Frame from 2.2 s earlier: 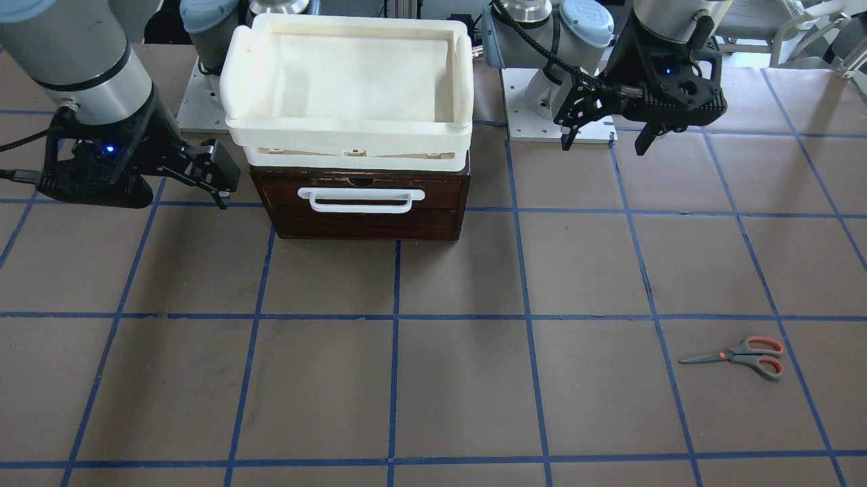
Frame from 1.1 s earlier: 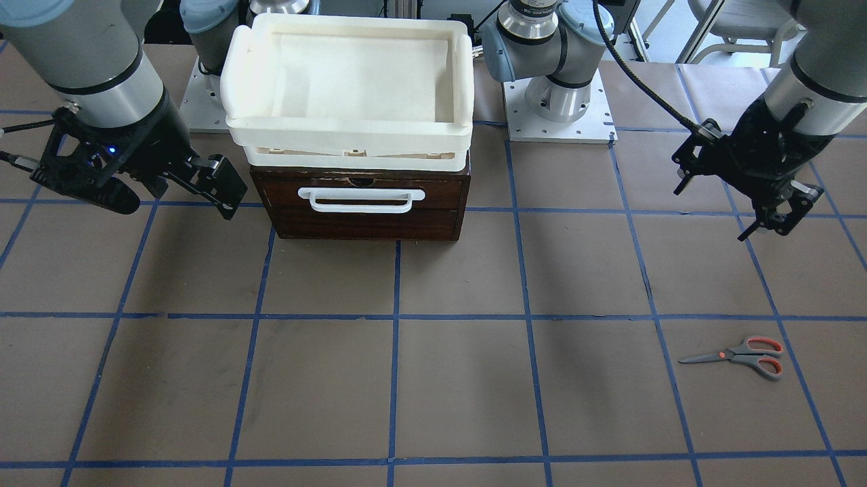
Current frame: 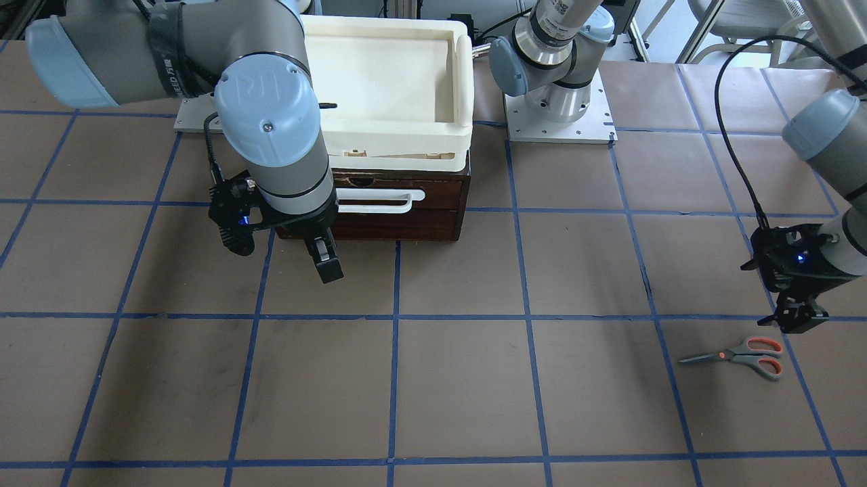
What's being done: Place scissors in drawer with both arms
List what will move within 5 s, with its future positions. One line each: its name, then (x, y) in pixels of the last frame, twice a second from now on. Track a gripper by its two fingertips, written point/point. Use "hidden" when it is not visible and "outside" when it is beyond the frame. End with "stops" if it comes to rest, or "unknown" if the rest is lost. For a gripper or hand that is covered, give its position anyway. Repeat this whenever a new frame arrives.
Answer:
orange and grey scissors: (741, 356) (741, 356) (741, 356) (741, 356) (741, 356) (741, 356) (741, 356) (746, 358) (752, 361) (757, 362) (762, 362)
robot's left gripper: (759, 321)/(743, 271) (761, 353)/(746, 305) (760, 361)/(744, 314) (753, 373)/(737, 327) (748, 379)/(732, 334) (746, 377)/(731, 337) (740, 371)/(730, 343) (742, 368)/(736, 350) (748, 369)/(742, 353) (759, 372)/(752, 355) (763, 372)/(755, 355)
robot's right gripper: (330, 268)/(314, 214) (349, 271)/(346, 216) (357, 260)/(358, 208) (358, 254)/(360, 202) (362, 254)/(363, 202) (361, 249)/(363, 198) (361, 250)/(363, 199) (362, 250)/(364, 199) (365, 251)/(367, 201) (367, 260)/(369, 210) (370, 276)/(371, 225)

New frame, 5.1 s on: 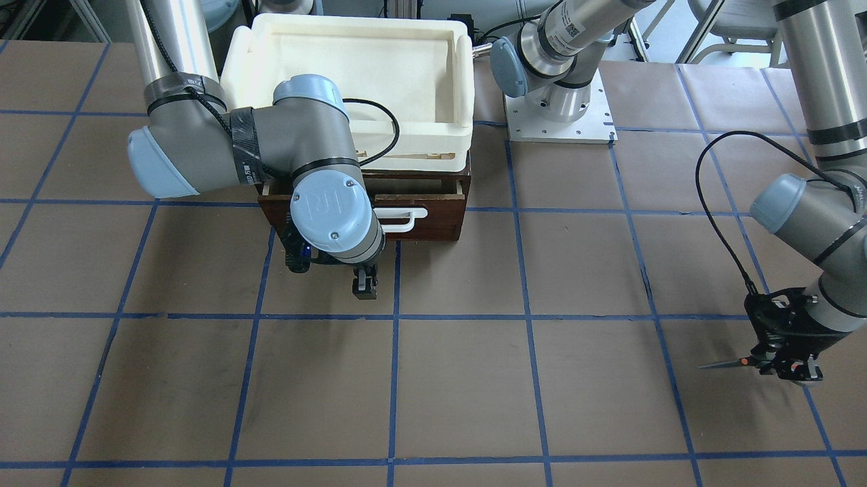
orange and grey scissors: (763, 363) (751, 355) (740, 348) (714, 327) (677, 293) (642, 260) (638, 248) (634, 237) (631, 229) (628, 229) (620, 230)
wooden drawer with white handle: (362, 199) (361, 204) (361, 209) (360, 214) (359, 219) (358, 223) (357, 228) (356, 232) (355, 237) (354, 241) (354, 244)
robot's left gripper: (762, 372)/(755, 355) (757, 368)/(748, 351) (744, 361)/(737, 343) (709, 342)/(702, 323) (663, 310)/(658, 290) (639, 271)/(634, 252) (631, 244)/(626, 224) (628, 238)/(623, 219) (632, 239)/(626, 220) (628, 238)/(622, 219) (623, 237)/(617, 218)
robot's right gripper: (371, 278)/(371, 227) (374, 289)/(371, 238) (374, 301)/(369, 250) (376, 316)/(372, 264) (371, 324)/(366, 271) (367, 334)/(362, 281) (366, 343)/(361, 289) (362, 353)/(356, 298) (359, 360)/(353, 304) (357, 366)/(351, 311) (358, 371)/(351, 315)

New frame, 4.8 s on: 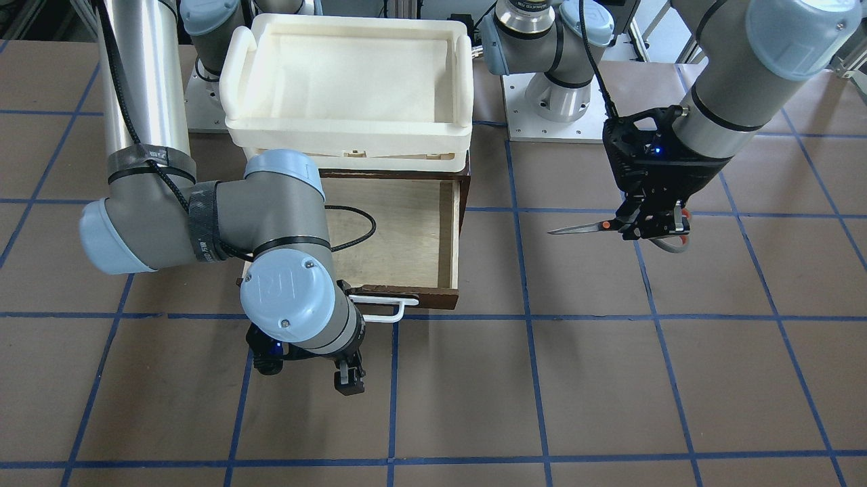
orange and grey scissors: (627, 229) (611, 232) (594, 235) (546, 236) (470, 236) (419, 236) (397, 238) (383, 241) (382, 239) (377, 240) (373, 241)
robot's left gripper: (626, 237)/(620, 218) (619, 238)/(614, 219) (612, 248)/(606, 229) (534, 244)/(529, 225) (465, 244)/(461, 225) (418, 245)/(415, 226) (397, 244)/(395, 226) (383, 249)/(381, 231) (382, 247)/(380, 229) (382, 245)/(381, 228) (373, 241)/(372, 224)
robot's right gripper: (357, 370)/(351, 314) (355, 367)/(345, 311) (318, 347)/(283, 299) (234, 316)/(172, 290) (182, 271)/(106, 257) (174, 247)/(95, 234) (171, 240)/(91, 227) (169, 242)/(87, 229) (164, 238)/(82, 225) stops

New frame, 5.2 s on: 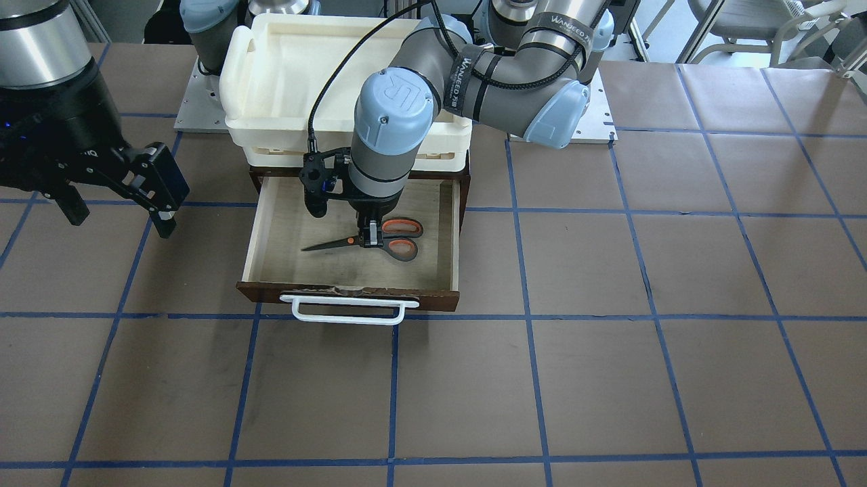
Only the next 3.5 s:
robot's left gripper: (364, 238)/(362, 218) (360, 242)/(358, 209) (389, 251)/(382, 212) (483, 248)/(459, 201) (588, 228)/(548, 177) (687, 218)/(631, 188) (643, 200)/(577, 193) (615, 175)/(550, 171)
robot's right gripper: (167, 234)/(85, 222) (168, 232)/(86, 220) (165, 227)/(83, 214) (171, 227)/(90, 214) (174, 228)/(93, 216) (184, 231)/(106, 218) (185, 225)/(108, 213) (177, 207)/(98, 195)

